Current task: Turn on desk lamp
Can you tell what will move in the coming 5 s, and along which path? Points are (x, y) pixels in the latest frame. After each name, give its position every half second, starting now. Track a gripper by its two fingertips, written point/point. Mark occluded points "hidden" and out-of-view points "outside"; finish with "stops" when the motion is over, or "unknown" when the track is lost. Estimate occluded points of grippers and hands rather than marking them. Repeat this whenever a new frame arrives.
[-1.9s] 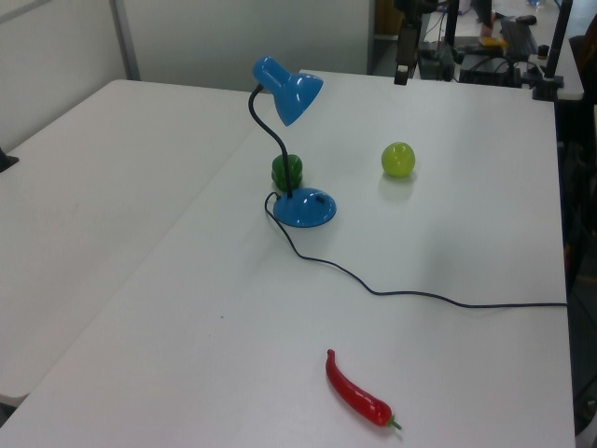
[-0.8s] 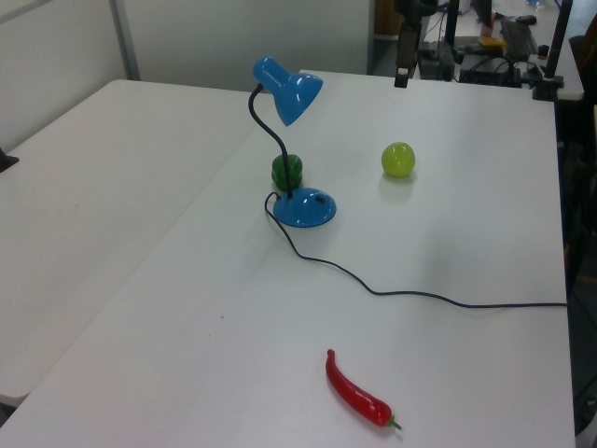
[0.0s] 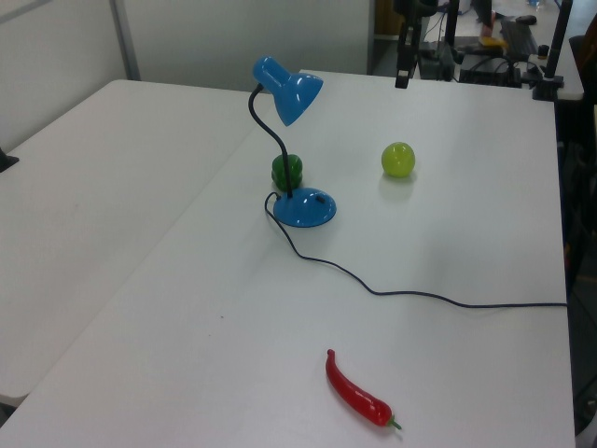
gripper: (402, 84)/(401, 88) (401, 87)/(401, 88) (402, 97)/(402, 97) (395, 128)/(395, 128) (385, 147)/(385, 147) (372, 167)/(372, 167) (361, 176)/(361, 177) (343, 183)/(343, 183) (331, 188)/(331, 188) (326, 191)/(326, 191) (320, 190)/(320, 190)

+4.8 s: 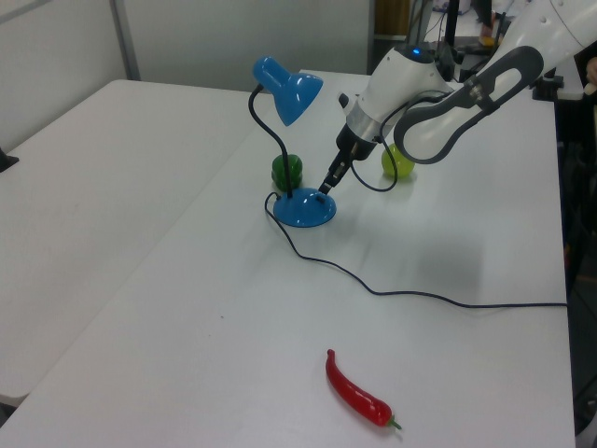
gripper: (323, 191)/(323, 192) (319, 193)/(319, 193) (319, 195)/(319, 195) (319, 195)/(319, 195) (318, 195)/(318, 195) (318, 195)/(318, 195) (318, 195)/(318, 195) (319, 189)/(319, 189) (347, 183)/(347, 183) (382, 159)/(378, 169) (407, 109)/(400, 129)

